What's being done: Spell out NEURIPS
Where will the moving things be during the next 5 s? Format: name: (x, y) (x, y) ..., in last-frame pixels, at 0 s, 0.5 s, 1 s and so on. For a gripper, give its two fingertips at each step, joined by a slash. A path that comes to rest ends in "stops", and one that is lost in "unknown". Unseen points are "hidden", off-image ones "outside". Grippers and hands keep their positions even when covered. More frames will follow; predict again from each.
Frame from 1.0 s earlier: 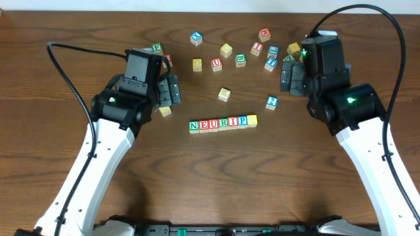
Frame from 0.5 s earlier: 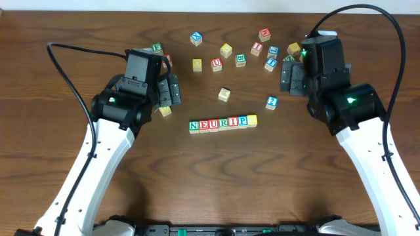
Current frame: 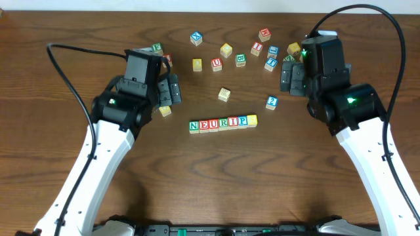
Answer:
robot's left gripper: (137, 87)/(172, 83) (139, 103)/(173, 101) (138, 120)/(172, 124) (139, 130)/(171, 137) (137, 133)/(169, 141) stops

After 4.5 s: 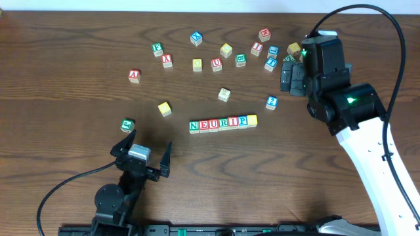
robot's right gripper: (289, 68)/(329, 70) (289, 68)/(329, 70) (290, 69)/(331, 71) (327, 68)/(381, 66) (294, 124)/(335, 113) (287, 141)/(323, 127) stops

